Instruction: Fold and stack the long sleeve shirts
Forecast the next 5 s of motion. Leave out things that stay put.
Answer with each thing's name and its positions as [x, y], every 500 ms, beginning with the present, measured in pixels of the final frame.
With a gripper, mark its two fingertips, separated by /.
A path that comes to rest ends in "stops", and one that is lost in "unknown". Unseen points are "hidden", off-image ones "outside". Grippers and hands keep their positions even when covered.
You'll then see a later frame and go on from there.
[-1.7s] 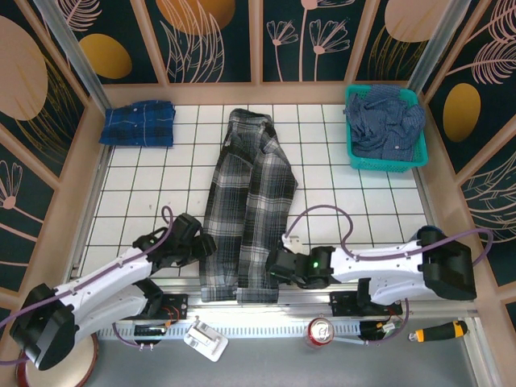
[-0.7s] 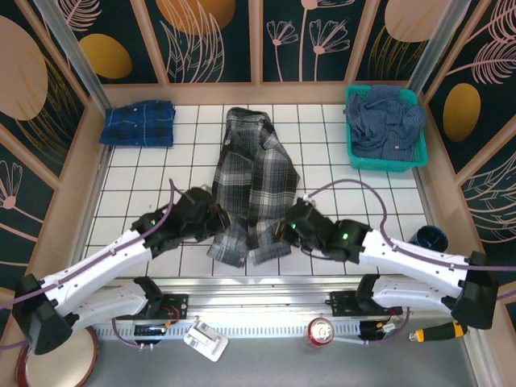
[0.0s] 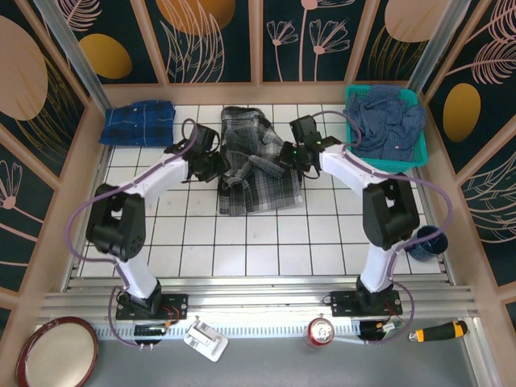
grey and black plaid shirt: [256, 165] [254, 172] [252, 179] [249, 186] [250, 186] [251, 185] [250, 185] [243, 189] [242, 201] [246, 189] [245, 190]
robot's left gripper: [217, 173]/[226, 168] [197, 150]/[213, 143] [211, 159]/[229, 153] [213, 184]/[231, 180] [210, 183]/[228, 177] [220, 201]/[237, 196] [199, 161]/[218, 153] [188, 156]/[210, 149] [169, 157]/[193, 148] [171, 153]/[195, 146] [199, 172]/[219, 169]
robot's right gripper: [284, 161]/[285, 161] [291, 141]/[304, 144] [267, 193]/[279, 192] [256, 207]/[272, 198] [256, 250]/[258, 226] [250, 245]/[249, 223] [256, 228]/[256, 227] [241, 223]/[241, 223] [250, 189]/[250, 189] [258, 163]/[259, 159] [257, 147]/[271, 130]

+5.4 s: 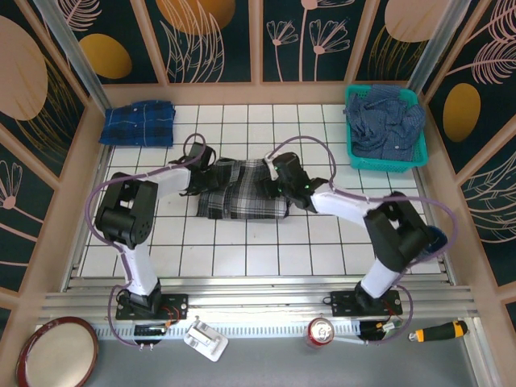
grey and black plaid shirt: [244, 190] [244, 190] [244, 189] [245, 190] [253, 196] [261, 209] [265, 229] [265, 236] [265, 236] [262, 236] [259, 231]
blue plaid shirt: [139, 124] [139, 124] [139, 124] [140, 125] [148, 127] [170, 131] [229, 145] [263, 156] stops
robot's left gripper: [201, 186]/[213, 183] [188, 187]/[206, 181] [209, 188]/[223, 183] [163, 110]/[185, 99] [133, 124]/[150, 111] [163, 138]/[171, 121] [247, 154]/[256, 136] [231, 147]/[249, 129] [207, 235]/[230, 225] [219, 240]/[234, 233] [237, 235]/[239, 234]
robot's right gripper: [260, 184]/[276, 176] [265, 176]/[282, 173] [254, 196]/[272, 193] [252, 190]/[272, 186] [235, 190]/[255, 183] [253, 213]/[273, 207] [256, 244]/[275, 237] [295, 203]/[320, 211] [294, 230]/[315, 234] [291, 231]/[306, 233] [282, 230]/[285, 231]

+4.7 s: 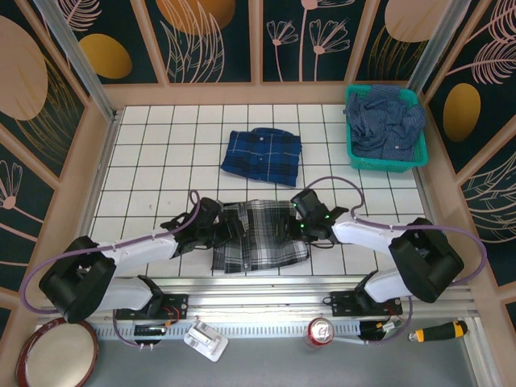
grey and black plaid shirt: [260, 235] [258, 228] [263, 137] [264, 136] [264, 154] [264, 154] [231, 151] [218, 151] [188, 149] [142, 139] [135, 135]
blue plaid shirt: [263, 156] [263, 156] [263, 156] [263, 156] [263, 156] [263, 156] [231, 154] [217, 153] [188, 150] [146, 139] [141, 135]
robot's left gripper: [232, 236]/[243, 230] [237, 224]/[238, 223] [245, 117]/[246, 116] [240, 145]/[241, 144] [208, 132]/[218, 128] [255, 136]/[275, 133] [216, 149]/[234, 143] [243, 129]/[272, 128] [187, 154]/[211, 155] [145, 139]/[169, 138] [139, 137]/[165, 131]
robot's right gripper: [281, 232]/[294, 233] [281, 219]/[282, 219] [290, 129]/[291, 129] [287, 147]/[288, 148] [295, 157]/[307, 163] [289, 155]/[300, 161] [263, 150]/[277, 158] [316, 167]/[337, 179] [325, 180]/[346, 193] [329, 177]/[352, 191] [331, 170]/[354, 183]

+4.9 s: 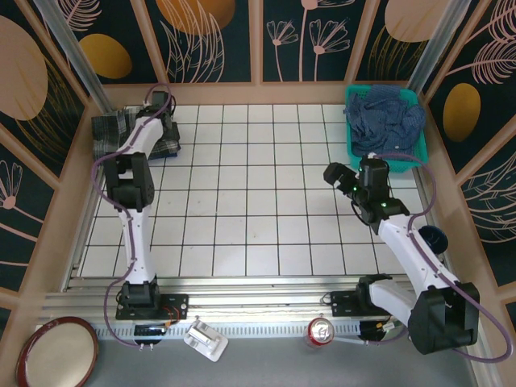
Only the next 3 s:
grey and black plaid shirt: [135, 135] [135, 135] [134, 124] stops
blue plaid shirt: [141, 135] [141, 134] [139, 127] stops
robot's left gripper: [141, 139]/[166, 135] [126, 167]/[148, 149] [122, 163]/[138, 144] [111, 162]/[128, 142] [118, 185]/[143, 168] [138, 182]/[165, 176] [136, 181]/[164, 176]
robot's right gripper: [331, 170]/[354, 184] [329, 170]/[352, 183] [330, 175]/[354, 187] [331, 178]/[356, 188] [346, 182]/[376, 187] [357, 182]/[385, 187] [346, 174]/[373, 174]

